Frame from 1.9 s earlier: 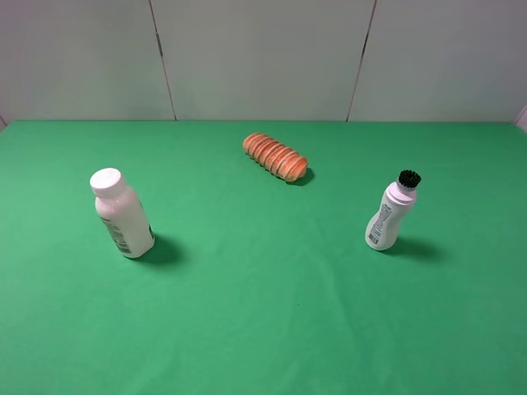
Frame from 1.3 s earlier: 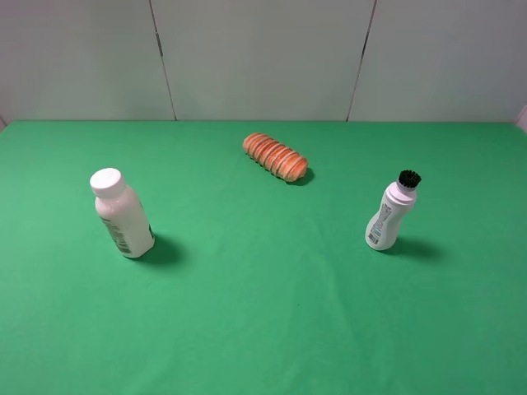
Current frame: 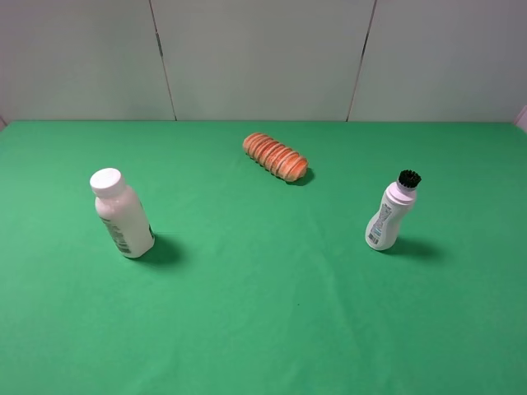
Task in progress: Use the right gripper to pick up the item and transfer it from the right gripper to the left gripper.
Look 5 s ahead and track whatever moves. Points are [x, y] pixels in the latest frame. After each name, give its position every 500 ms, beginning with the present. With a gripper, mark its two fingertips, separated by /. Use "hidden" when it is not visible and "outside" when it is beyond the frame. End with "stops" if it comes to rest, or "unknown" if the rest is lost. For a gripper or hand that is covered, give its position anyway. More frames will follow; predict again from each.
white bottle with black brush tip: [392, 213] [392, 213] [392, 213] [392, 213] [392, 213] [392, 213] [392, 213] [392, 213] [392, 213] [395, 213] [399, 201]
right gripper: outside outside [492, 158]/[525, 169] [398, 160]/[467, 162] [371, 188]/[435, 186] [365, 206]/[426, 202] [365, 211]/[426, 207] [366, 211]/[428, 208] [368, 212]/[431, 209] [375, 212]/[427, 209] [386, 199]/[415, 197]

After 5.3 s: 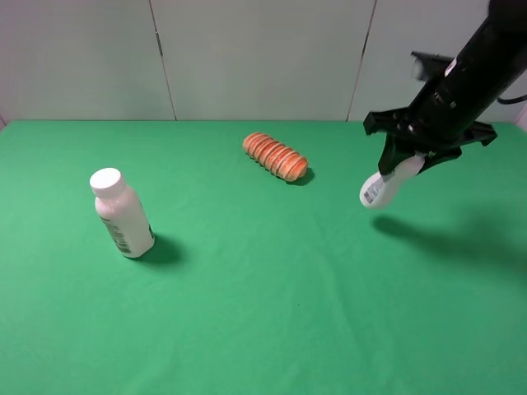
white bottle with black brush tip: [399, 175] [390, 156] [378, 147] [358, 149] [345, 147] stops
left gripper: outside outside outside outside outside outside [33, 115]/[36, 214] [170, 48]/[168, 148] [275, 71]/[259, 169] [310, 86]/[298, 176] [326, 97]/[318, 181]
right gripper: [384, 173]/[414, 173] [380, 145]/[404, 160] [372, 131]/[393, 156] [354, 133]/[374, 158] [341, 131]/[362, 157] stops

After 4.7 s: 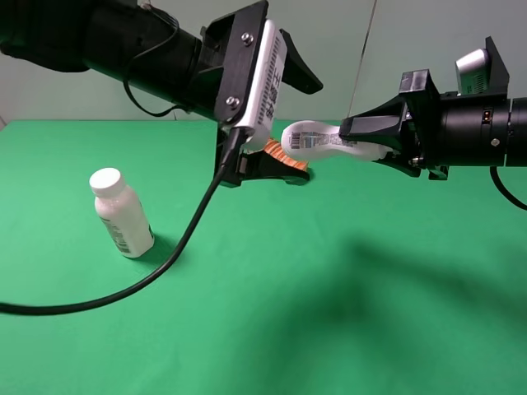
left gripper: [319, 88]/[309, 177] [329, 101]/[323, 183] [347, 105]/[340, 188] [352, 104]/[352, 182] [351, 117]/[355, 171] [350, 124]/[354, 167] [347, 126]/[351, 167] stops
right gripper: [340, 129]/[361, 155] [340, 129]/[361, 155] [340, 133]/[361, 158] [340, 133]/[361, 158] [341, 132]/[361, 157] [341, 129]/[362, 156] [338, 103]/[368, 142] [349, 62]/[386, 107] [432, 83]/[470, 132] outside outside

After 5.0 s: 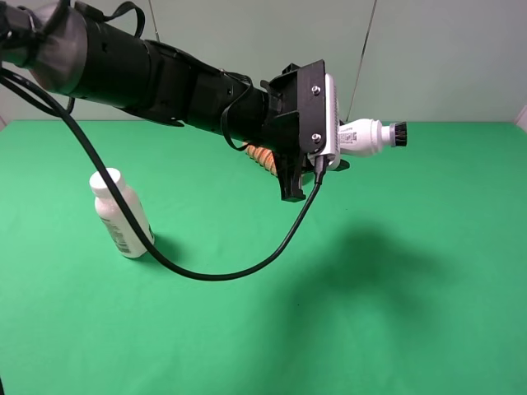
white bottle with black brush tip: [344, 138] [343, 142] [343, 145] [343, 145] [344, 145] [344, 147] [304, 131] [224, 94] [171, 98] [128, 125] [86, 152]
left gripper: [345, 126]/[349, 165] [346, 128]/[349, 164] [347, 129]/[349, 162] [347, 129]/[350, 162] [348, 130]/[351, 162] [347, 132]/[351, 164] [306, 115]/[314, 145] [227, 73]/[242, 101] [177, 77]/[194, 100] [136, 107]/[156, 124] [95, 136]/[118, 149]

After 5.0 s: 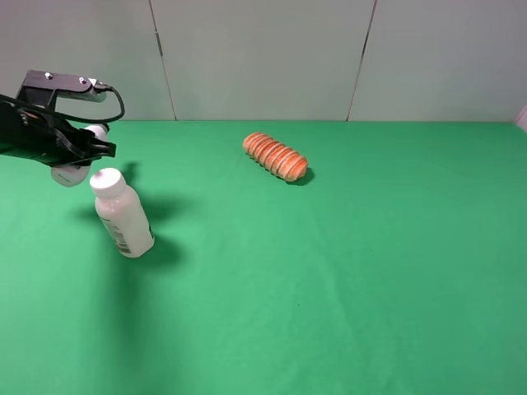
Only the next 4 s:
white bottle with black brush tip: [82, 154] [90, 181] [90, 187] [87, 187] [82, 184] stops
left gripper: [92, 138]/[114, 151] [100, 161]/[124, 172] [99, 160]/[124, 171] [104, 130]/[116, 147] [66, 61]/[91, 87] [0, 53]/[2, 78] outside outside outside

